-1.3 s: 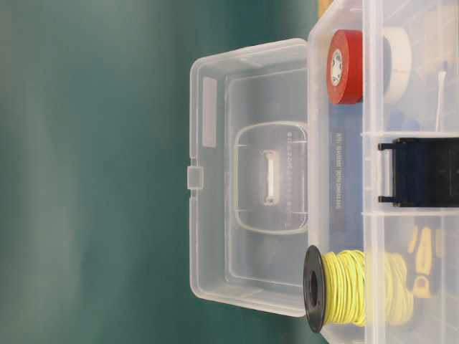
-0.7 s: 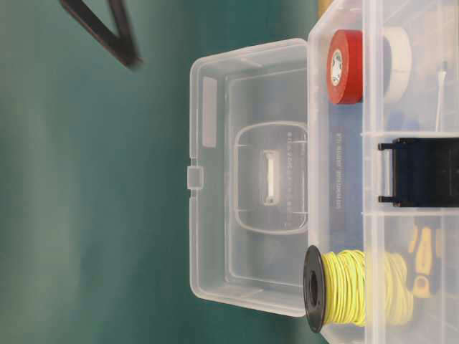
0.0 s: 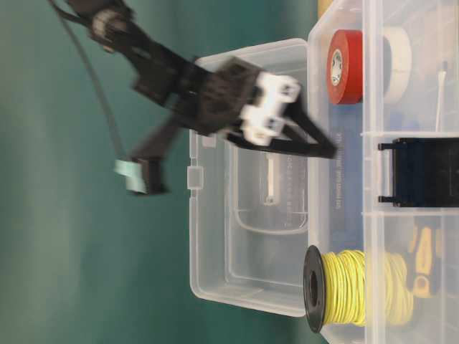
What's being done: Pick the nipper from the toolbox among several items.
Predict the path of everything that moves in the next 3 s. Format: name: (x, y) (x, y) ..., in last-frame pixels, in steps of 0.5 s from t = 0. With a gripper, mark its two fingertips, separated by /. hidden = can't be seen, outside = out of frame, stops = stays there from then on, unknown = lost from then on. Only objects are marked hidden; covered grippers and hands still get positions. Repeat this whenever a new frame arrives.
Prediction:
blue-handled nipper pliers: (407, 185) (407, 185) (407, 185) (324, 177) (292, 172) (452, 179) hidden
black robot gripper: (336, 153)/(331, 151) (397, 163)/(382, 161) (400, 176)/(386, 173) (317, 166)/(307, 162) (287, 156)/(280, 152) (458, 149)/(452, 145) (458, 140)/(458, 138)

